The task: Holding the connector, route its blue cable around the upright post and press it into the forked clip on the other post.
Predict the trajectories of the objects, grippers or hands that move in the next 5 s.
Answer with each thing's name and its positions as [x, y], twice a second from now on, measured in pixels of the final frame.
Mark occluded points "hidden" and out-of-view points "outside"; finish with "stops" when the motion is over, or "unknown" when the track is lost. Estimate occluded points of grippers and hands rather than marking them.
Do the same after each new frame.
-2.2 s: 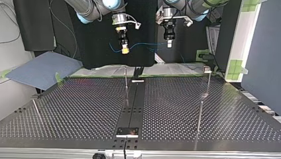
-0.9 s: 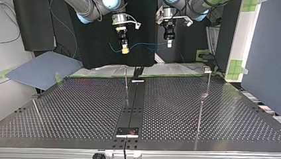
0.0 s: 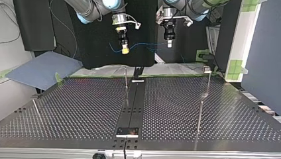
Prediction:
thin blue cable: [153, 45] [153, 45] [154, 43] [155, 43] [155, 47] [154, 57] [157, 65] [165, 74] [171, 83] [178, 95] [181, 107]
robot's left gripper: [169, 46] [169, 46] [173, 46] [173, 46] [174, 48] [176, 59] [187, 64] [199, 76] [218, 90] [229, 106] [237, 113]
robot's right gripper: [126, 51] [126, 51] [132, 44] [132, 42] [129, 48] [127, 60] [127, 71] [130, 80] [133, 90] [136, 101] [132, 116]

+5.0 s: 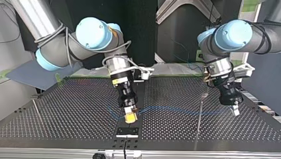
thin blue cable: [181, 107] [185, 109] [187, 112] [184, 114] [177, 113] [175, 110] [174, 108] [172, 105] [168, 104] [165, 102] [164, 98]
robot's left gripper: [237, 113] [241, 120] [248, 123] [233, 121] [218, 117] [215, 116] [212, 112] stops
robot's right gripper: [132, 116] [141, 116] [144, 113] [142, 113] [142, 106] [141, 99] [140, 97] [138, 91] [125, 88] [115, 83] [109, 76]

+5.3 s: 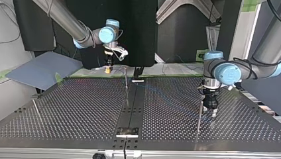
thin blue cable: [164, 96] [164, 88] [163, 81] [164, 74] [165, 72] [164, 71] [163, 73] stops
robot's left gripper: [210, 113] [210, 112] [210, 112] [210, 112] [210, 112] [210, 111] [210, 111] [210, 109] [218, 101] [221, 98] [230, 109]
robot's right gripper: [109, 69] [111, 55] [110, 42] [108, 30] [106, 39] [103, 46] [98, 55] [94, 62] stops

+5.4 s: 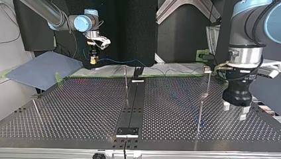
robot's left gripper: [236, 113] [212, 98] [206, 90] [205, 90] [212, 86] [220, 85] [220, 85] [217, 89] [199, 82] [184, 74] [170, 83]

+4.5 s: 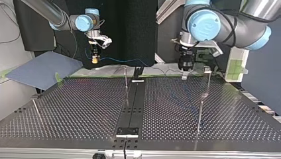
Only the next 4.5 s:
robot's left gripper: [184, 74] [170, 83] [162, 90] [171, 91] [189, 97] [192, 100] [192, 99] [190, 99] [191, 101] [190, 102]

